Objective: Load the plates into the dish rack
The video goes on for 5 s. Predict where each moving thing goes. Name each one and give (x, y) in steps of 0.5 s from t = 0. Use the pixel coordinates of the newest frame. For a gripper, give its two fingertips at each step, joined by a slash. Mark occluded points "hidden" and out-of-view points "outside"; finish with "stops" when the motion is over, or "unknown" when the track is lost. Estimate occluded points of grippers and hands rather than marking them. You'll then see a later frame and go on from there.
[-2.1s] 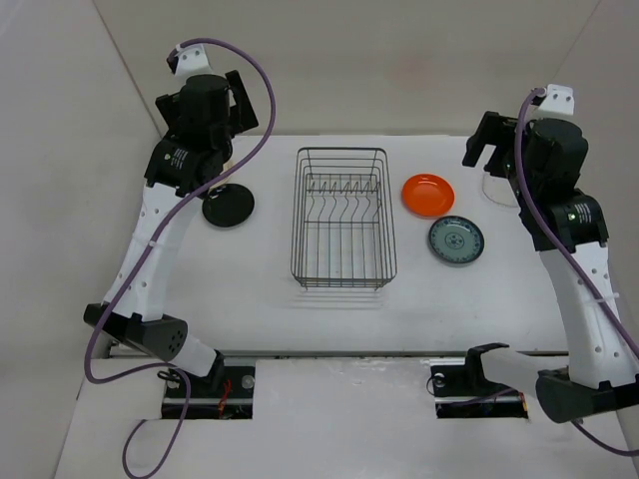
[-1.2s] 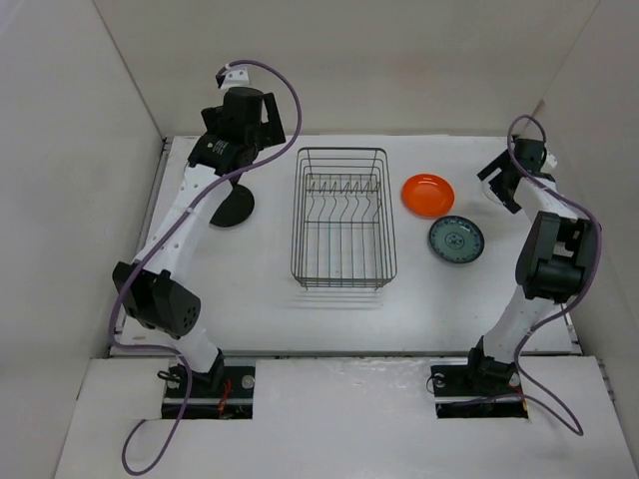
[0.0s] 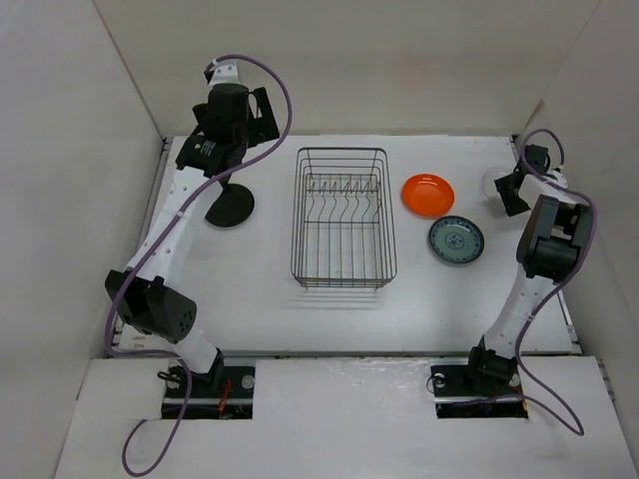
clear glass plate: (505, 187) (493, 183) (483, 163) (464, 129) (392, 162) (386, 169) (378, 180) (379, 181) (382, 181) (385, 180) (378, 182)
robot's left gripper: (228, 133)/(268, 123) (220, 133)/(259, 121) (220, 133)/(259, 121) (204, 134)/(241, 119) (201, 142)/(237, 128) (201, 140)/(238, 125) (204, 139)/(240, 125) (207, 139)/(242, 125) stops
robot's right gripper: (501, 193)/(508, 210) (503, 202)/(503, 202) (506, 196)/(506, 196) (497, 124)/(497, 124) (415, 148)/(415, 148) (410, 153)/(410, 153) (399, 167)/(399, 167) (401, 169)/(401, 169) (405, 171)/(405, 171) (409, 171)/(409, 171) (401, 173)/(401, 173)

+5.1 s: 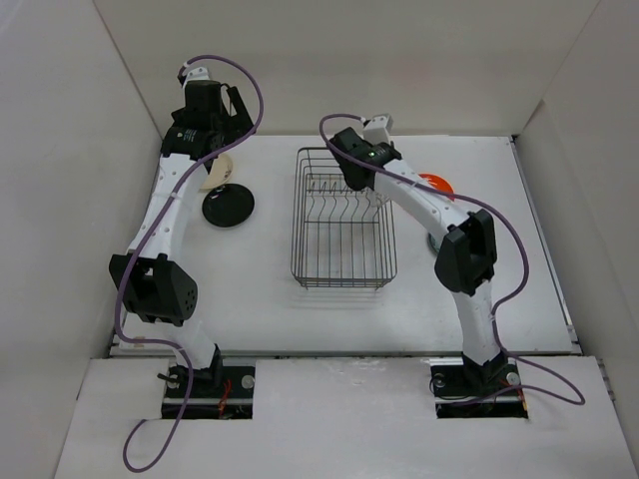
orange plate: (427, 195) (427, 195) (427, 195) (427, 195) (426, 195) (425, 193) (449, 146) (425, 143) (380, 169) (372, 172) (368, 180)
robot's left gripper: (210, 139)/(245, 125) (210, 139)/(245, 125) (211, 139)/(246, 125) (226, 138)/(261, 126) (222, 139)/(253, 126) (222, 140)/(253, 126) (217, 140)/(249, 126) (205, 146)/(237, 129) stops
robot's right gripper: (399, 174)/(399, 174) (377, 181)/(399, 179) (467, 141)/(492, 152) (442, 190)/(462, 198) (443, 197)/(456, 202) (449, 196)/(449, 196) (484, 155)/(484, 155) (417, 147)/(417, 147) (401, 156)/(401, 156) (390, 163)/(390, 163) (384, 167)/(384, 167)

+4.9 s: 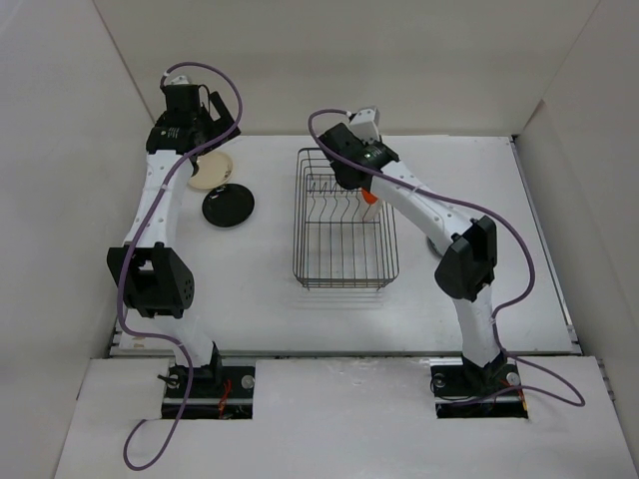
orange plate: (369, 177) (362, 192) stops
blue-green patterned plate: (456, 239) hidden (456, 239) (456, 239) (455, 239) (448, 224) (443, 163) hidden hidden hidden hidden
robot's right gripper: (386, 166)/(386, 166) (373, 173)/(381, 172) (453, 175)/(476, 182) (468, 242)/(484, 257) (464, 246)/(478, 260) (470, 245)/(470, 245) (468, 179)/(468, 179) (402, 154)/(402, 154) (390, 156)/(390, 156) (377, 166)/(377, 166) (368, 172)/(368, 172)

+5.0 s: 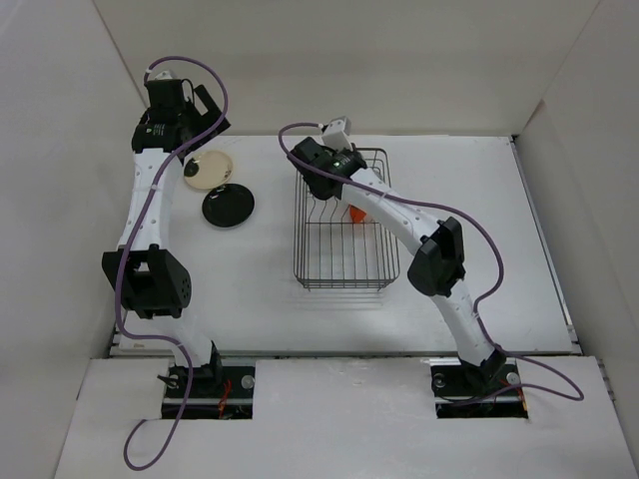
cream plate with dark patch: (209, 170) (209, 170) (209, 170) (209, 170) (209, 170) (209, 170) (214, 167) (226, 119) (283, 119) (317, 130) (323, 138)
robot's left gripper: (195, 144)/(225, 124) (190, 145)/(221, 124) (183, 176)/(208, 152) (185, 198)/(200, 173) (191, 196)/(198, 181) (195, 188)/(197, 181) (198, 181)/(199, 180) (201, 134)/(202, 133) (255, 126)/(256, 126) (286, 134)/(287, 133) (225, 122)/(254, 102)
robot's right gripper: (368, 172)/(368, 172) (351, 179)/(370, 175) (360, 170)/(394, 163) (331, 205)/(358, 190) (336, 196)/(364, 179) (331, 198)/(359, 182) (325, 201)/(353, 186) (316, 180)/(341, 165) (326, 127)/(348, 118) (324, 128)/(325, 128) (334, 142)/(336, 142)

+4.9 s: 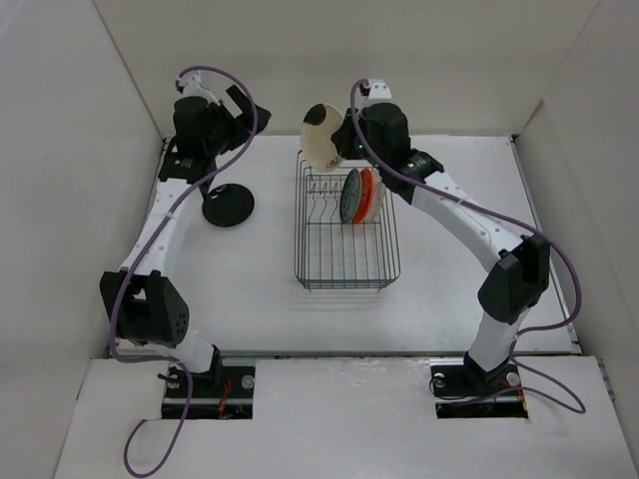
cream plate with dark patch: (323, 138) hidden hidden (329, 197) stops
black plate: (228, 205) (228, 205) (228, 205) (228, 205) (228, 205) (228, 205) (228, 205) (231, 199) (244, 155) (271, 142) (277, 141)
robot's left gripper: (240, 129)/(267, 112) (182, 158)/(211, 133) (177, 174)/(204, 149) (188, 189)/(212, 169) (200, 218)/(213, 206) (209, 229)/(223, 212) (209, 227)/(216, 217) (215, 215)/(216, 213) (212, 159)/(214, 157) (244, 152)/(246, 151) (248, 147)/(249, 147)
robot's right gripper: (332, 137)/(334, 137) (352, 165)/(353, 166) (346, 180)/(347, 180) (332, 185)/(350, 185) (329, 159)/(351, 159) (333, 167)/(355, 165) (336, 159)/(359, 157) (335, 162)/(358, 159) (329, 148)/(348, 141) (309, 135)/(323, 127) (294, 146)/(294, 146)

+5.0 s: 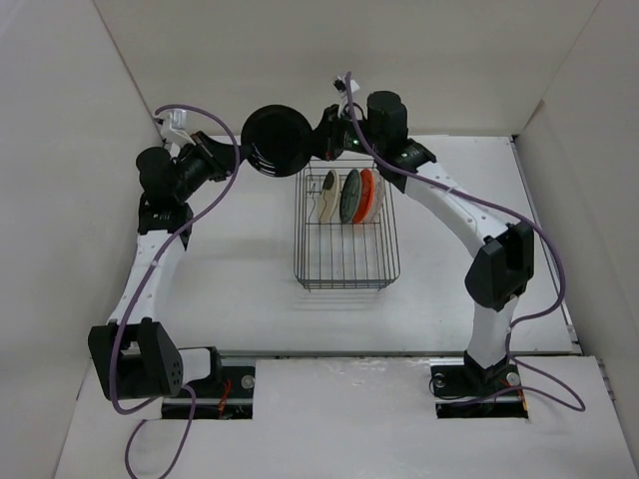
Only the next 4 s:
black plate: (277, 141) (308, 126) hidden hidden hidden hidden (318, 197) stops
robot's left gripper: (248, 147)/(249, 147) (200, 164)/(225, 140) (192, 185)/(217, 159) (195, 186)/(220, 160) (198, 184)/(223, 158) (200, 184)/(225, 159) (200, 184)/(225, 158) (197, 180)/(224, 156) (189, 160)/(225, 140)
robot's right gripper: (294, 146)/(294, 146) (323, 136)/(324, 136) (342, 167)/(343, 167) (341, 173)/(341, 174) (336, 182)/(337, 182) (333, 186)/(334, 186) (321, 186)/(337, 190) (312, 169)/(348, 171) (468, 155)/(510, 164)

